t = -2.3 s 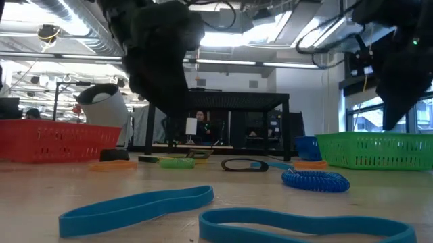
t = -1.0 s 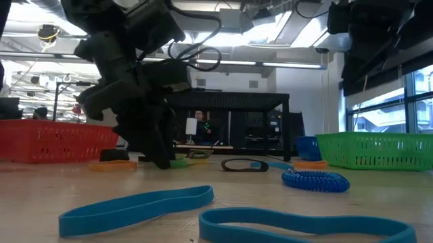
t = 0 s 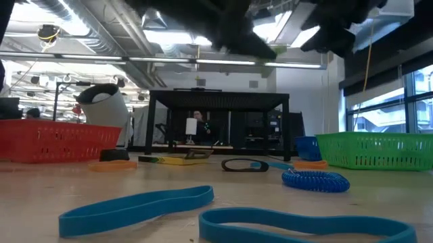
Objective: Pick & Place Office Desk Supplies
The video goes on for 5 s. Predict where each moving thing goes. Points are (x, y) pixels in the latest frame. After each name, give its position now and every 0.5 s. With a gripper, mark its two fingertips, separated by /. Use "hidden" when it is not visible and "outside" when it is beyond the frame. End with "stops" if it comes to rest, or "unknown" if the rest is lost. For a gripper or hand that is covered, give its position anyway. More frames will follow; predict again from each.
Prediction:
green spiral coil band: (272, 55) (275, 33) (276, 34) (284, 43) (320, 77) (366, 114) hidden hidden hidden hidden hidden
blue spiral coil band: (315, 181) (315, 181) (315, 181) (315, 181) (315, 181) (315, 181) (315, 181) (316, 181) (320, 170) (329, 127) (335, 85)
robot's left gripper: (276, 55)/(276, 55) (280, 34)/(280, 34) (281, 34)/(281, 34) (280, 34)/(283, 34) (271, 53)/(279, 49) (271, 55)/(281, 47) (290, 94)/(302, 79) (304, 157)/(317, 153) (289, 197)/(294, 202) (308, 163)/(309, 163) (326, 81)/(327, 81)
robot's right gripper: (302, 32)/(303, 51) (279, 17)/(285, 41) (279, 28)/(281, 36) (283, 37)/(283, 38) (333, 79)/(333, 79) (367, 111)/(368, 112) (362, 110)/(366, 113) (355, 103)/(361, 109) (351, 93)/(358, 102) (360, 91)/(364, 100) (339, 49)/(337, 68)

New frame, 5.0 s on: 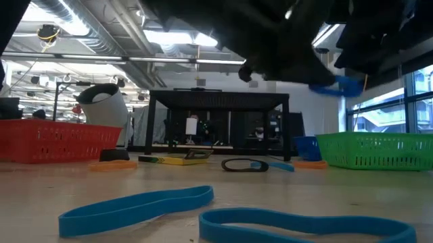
blue spiral coil band: (336, 86) (333, 69) (333, 66) (339, 84) (359, 104) (374, 119) hidden hidden hidden hidden hidden
robot's left gripper: (329, 81)/(329, 81) (328, 58)/(328, 58) (326, 59)/(327, 59) (323, 62)/(327, 60) (309, 83)/(324, 77) (271, 74)/(282, 71) (202, 79)/(207, 75) (117, 93)/(111, 89) (3, 126)/outside outside outside
robot's right gripper: (339, 50)/(337, 68) (345, 52)/(337, 75) (339, 72)/(335, 82) (343, 90)/(343, 91) (379, 113)/(379, 113) (384, 124)/(384, 124) (377, 126)/(383, 128) (347, 98)/(359, 104) (336, 90)/(349, 97) (326, 86)/(341, 95) (320, 85)/(335, 94)

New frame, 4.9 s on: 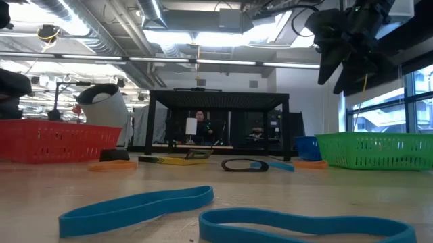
pink rubber band: hidden hidden (216, 45) (237, 28) (253, 15) (254, 14) (274, 27) (335, 83) (335, 115) (333, 125) hidden
robot's left gripper: outside outside (219, 47)/(219, 47) (251, 8)/(251, 8) (254, 2)/(254, 1) outside (251, 9)/(257, 4) (240, 30)/(250, 26) (229, 37)/(240, 34) (225, 35)/(237, 32) (223, 34)/(235, 32)
robot's right gripper: (321, 85)/(336, 94) (308, 74)/(321, 85) (282, 2)/(286, 28) outside/(272, 16) outside/(259, 22) (258, 11)/(258, 13) (271, 27)/(271, 27) (329, 79)/(329, 79) (331, 114)/(331, 113) (331, 123)/(332, 123) (328, 123)/(336, 120)

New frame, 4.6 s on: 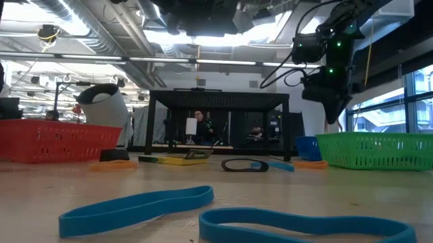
orange rubber band: (113, 165) (113, 165) (113, 165) (113, 166) (125, 155) (187, 98) (249, 41) (286, 6) (287, 1) (292, 1) (297, 1)
robot's left gripper: (225, 34)/(237, 32) (224, 39)/(235, 37) (181, 109)/(181, 101) (129, 152)/(120, 155) (117, 182)/(114, 186) (139, 164)/(139, 164) (273, 10)/(273, 10) outside outside stops
robot's right gripper: (331, 123)/(332, 123) (327, 121)/(338, 117) (328, 92)/(342, 94) (325, 79)/(337, 84) (327, 76)/(338, 81) (331, 74)/(339, 80) (322, 11)/(311, 26) outside outside/(285, 5) outside/(287, 6) outside/(291, 0)

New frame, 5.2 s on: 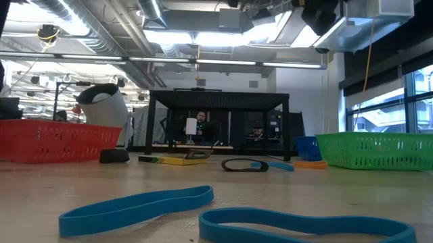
orange rubber band: (300, 1) (335, 54) (348, 97) (333, 120) (330, 131) hidden hidden hidden hidden hidden hidden
black rubber band: (245, 165) (245, 165) (245, 165) (245, 165) (245, 165) (245, 165) (245, 165) (245, 165) (250, 153) (305, 68) hidden
robot's left gripper: outside (276, 7)/outside (269, 10)/outside (253, 16)/(267, 9) (247, 13)/(261, 4) (220, 61)/(233, 51) (235, 113)/(249, 104) (233, 170)/(244, 172) (243, 169)/(244, 169) (308, 79)/(308, 79) (335, 3)/(335, 3)
robot's right gripper: (294, 4)/(294, 4) (329, 58)/(329, 58) (344, 94)/(344, 94) (330, 123)/(330, 123) (330, 137)/(334, 136) (333, 116)/(342, 116) (333, 87)/(341, 89) (333, 81)/(341, 84) (332, 77)/(340, 80) (334, 51)/(336, 59) outside/(350, 0)

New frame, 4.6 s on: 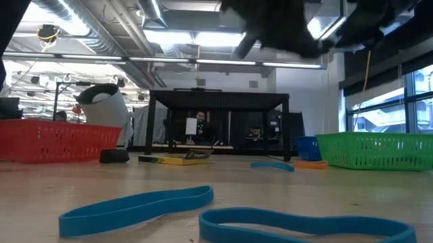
black rubber band: (318, 47) hidden hidden hidden hidden hidden hidden hidden hidden (324, 30) (334, 103)
robot's left gripper: (319, 55)/(319, 55) outside outside outside outside (335, 2)/(336, 1) outside outside outside (311, 7)/outside (265, 6)/(280, 2)
robot's right gripper: (336, 38)/(335, 49) outside outside/(320, 8) outside/(327, 4) outside (339, 0)/(337, 3) outside/(327, 8) outside/(318, 5) outside (328, 37)/(327, 37) (336, 108)/(336, 108)

